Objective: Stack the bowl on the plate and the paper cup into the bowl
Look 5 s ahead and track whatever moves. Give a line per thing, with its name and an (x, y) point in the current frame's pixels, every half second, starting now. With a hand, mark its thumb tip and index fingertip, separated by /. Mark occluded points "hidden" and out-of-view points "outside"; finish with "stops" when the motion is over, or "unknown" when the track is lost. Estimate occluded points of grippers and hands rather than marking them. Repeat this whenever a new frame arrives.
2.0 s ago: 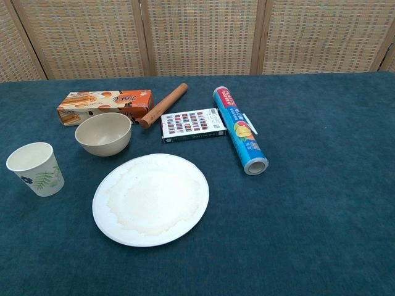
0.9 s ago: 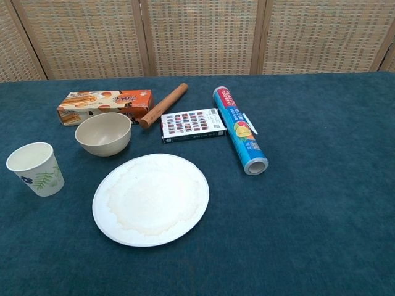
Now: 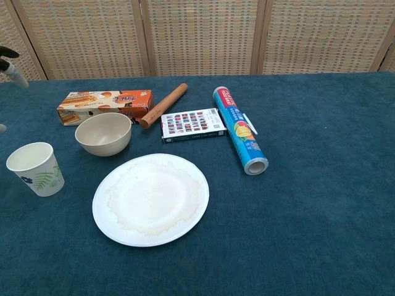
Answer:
beige bowl: (104, 134) (104, 134) (104, 134) (104, 134) (103, 134) (102, 132) (104, 126) (115, 125) (132, 139) (142, 167) (143, 174)
five-fingered robot hand: (5, 128)/(27, 86) (70, 134)/(84, 107) (87, 155)/(99, 131) (90, 159)/(98, 142) (91, 156)/(95, 145) (89, 148)/(91, 139) (90, 137)/(93, 127) (99, 137)/(101, 126) (110, 153)/(113, 142) (115, 182)/(119, 174) (118, 189)/(122, 181)

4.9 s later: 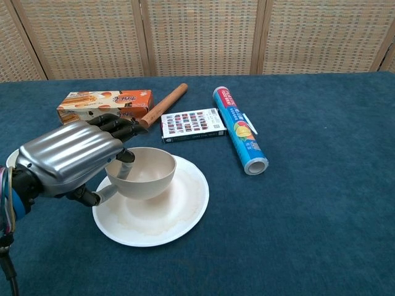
beige bowl: (141, 173) (147, 178) (145, 182) (140, 186) stops
white paper cup with leaf print: (38, 169) (38, 169) (38, 169) (38, 169) (38, 169) (38, 169) (38, 169) (39, 165) (47, 144) (88, 134) (120, 145)
five-fingered robot hand: (116, 187)/(120, 179) (122, 193)/(126, 185) (113, 196)/(120, 185) (80, 189)/(102, 160) (7, 168)/(31, 136) (0, 187)/(4, 162) (7, 181)/(18, 162) (20, 174)/(19, 166) (31, 158)/(29, 151) (71, 148)/(69, 141) (102, 157)/(101, 150)

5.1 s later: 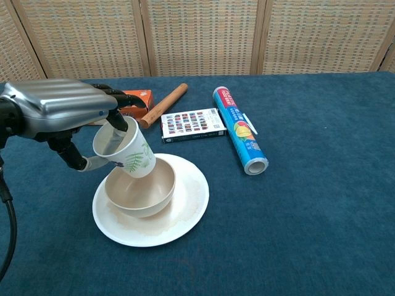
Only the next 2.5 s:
white paper cup with leaf print: (126, 147) (128, 167) (134, 171) (143, 181) (139, 181) (138, 181)
five-fingered robot hand: (108, 160)/(107, 153) (110, 177)/(110, 172) (117, 181)/(117, 176) (122, 181)/(128, 176) (102, 157)/(115, 148) (41, 133)/(70, 96)

